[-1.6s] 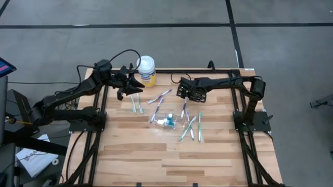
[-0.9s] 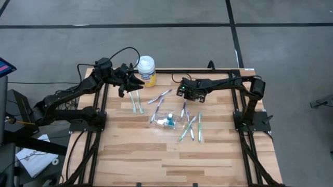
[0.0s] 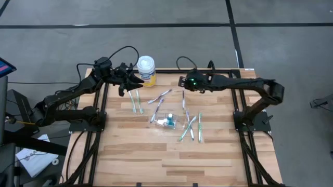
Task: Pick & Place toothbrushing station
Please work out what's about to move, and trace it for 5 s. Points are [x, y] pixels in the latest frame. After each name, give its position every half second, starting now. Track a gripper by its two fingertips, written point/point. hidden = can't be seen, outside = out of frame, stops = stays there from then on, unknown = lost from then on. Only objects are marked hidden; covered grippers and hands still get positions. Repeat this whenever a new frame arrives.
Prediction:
purple toothbrush: [184, 98] [187, 95] [187, 97] [183, 107] [181, 113] [180, 118] stops
robot's right gripper: [183, 86]/[183, 86] [191, 76]/[191, 76] [187, 94]/[187, 94] [182, 103]/[182, 103] [182, 106]/[182, 106] [179, 112]/[179, 112] [176, 112]/[181, 112] [192, 102]/[197, 103] [191, 107]/[197, 107] [182, 112]/[188, 112] [184, 113]/[190, 113]

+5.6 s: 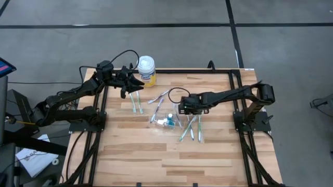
purple toothbrush: [190, 125] [191, 117] [192, 109] [192, 103] [188, 106] [183, 108] [180, 112] [178, 119] [178, 120] stops
green toothbrush: [188, 128] [187, 125] [187, 122] [186, 119] hidden hidden hidden [186, 119] stops
robot's right gripper: [185, 112]/[191, 112] [188, 114]/[191, 114] [191, 105]/[191, 105] [198, 83]/[198, 83] [195, 81]/[195, 81] [187, 96]/[187, 96] [181, 105]/[181, 105] [179, 111]/[179, 111] [176, 117]/[178, 116] [178, 116]/[182, 112] [187, 103]/[191, 100]

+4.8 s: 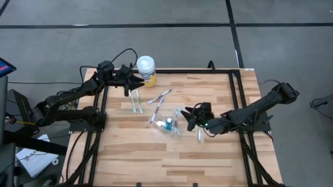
green toothbrush: [133, 102] [133, 102] hidden hidden hidden hidden hidden [146, 97] [154, 102] [155, 111] [154, 115]
robot's left gripper: [144, 80]/[144, 83] [139, 95]/[139, 99] [137, 104]/[135, 108] [134, 106]/[132, 110] [135, 110]/[133, 114] [133, 114]/[133, 114] [144, 110]/[144, 110] [151, 94]/[151, 94] [159, 98]/[159, 98] [158, 108]/[158, 108] [154, 111]/[154, 111]
robot's right gripper: [181, 111]/[185, 108] [199, 88]/[202, 84] [202, 81]/[205, 78] [204, 81]/[206, 77] [207, 81]/[209, 77] [207, 81]/[209, 78] [207, 81]/[209, 78] [207, 80]/[209, 77] [206, 82]/[208, 78] stops

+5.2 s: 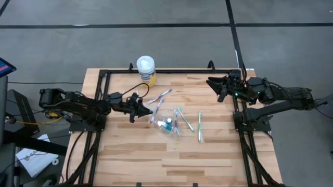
green toothbrush: [153, 117] [155, 119] [156, 122] [160, 125] stops
green toothbrush: [139, 102] [139, 102] [139, 102] [139, 102] [139, 102] [139, 102] [139, 102] hidden hidden [151, 89] [163, 100]
robot's left gripper: [153, 112]/[153, 112] [153, 115]/[152, 115] [153, 115]/[151, 118] [148, 113]/[147, 117] [147, 107]/[146, 112] [139, 108]/[138, 112] [141, 110]/[139, 114] [143, 111]/[141, 115] [147, 105]/[147, 106] [153, 80]/[153, 80] [166, 93]/[166, 93]

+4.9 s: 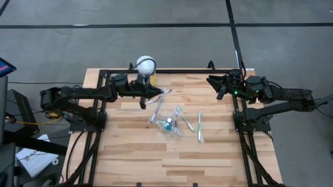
green toothbrush: [162, 99] [168, 105] [163, 112] [159, 115] [159, 118] stops
robot's left gripper: [163, 91]/[163, 91] [170, 99]/[170, 99] [165, 105]/[165, 105] [160, 109]/[160, 110] [158, 107]/[157, 111] [157, 107]/[156, 111] [150, 97]/[151, 101] [146, 102]/[147, 105] [148, 102]/[149, 104] [149, 104]/[149, 104] [154, 91]/[154, 91]

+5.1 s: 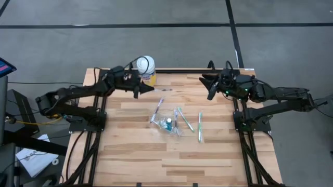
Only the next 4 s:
purple toothbrush: [160, 90] [162, 85] [164, 81] [166, 77] [166, 77] [168, 76] [170, 78] [170, 80] [180, 81]
robot's left gripper: [154, 89]/[154, 89] [159, 78]/[159, 78] [163, 74]/[163, 74] [163, 75]/[163, 75] [163, 74]/[163, 74] [167, 72]/[167, 72] [170, 73]/[170, 73] [163, 58]/[162, 59] [145, 40]/[144, 41]
robot's right gripper: [199, 78]/[201, 75] [181, 75]/[184, 71] [172, 79]/[175, 75] [169, 79]/[171, 75] [168, 80]/[170, 75] [167, 80]/[169, 76] [169, 78]/[169, 77] [170, 78]/[170, 78] [179, 79]/[179, 79]

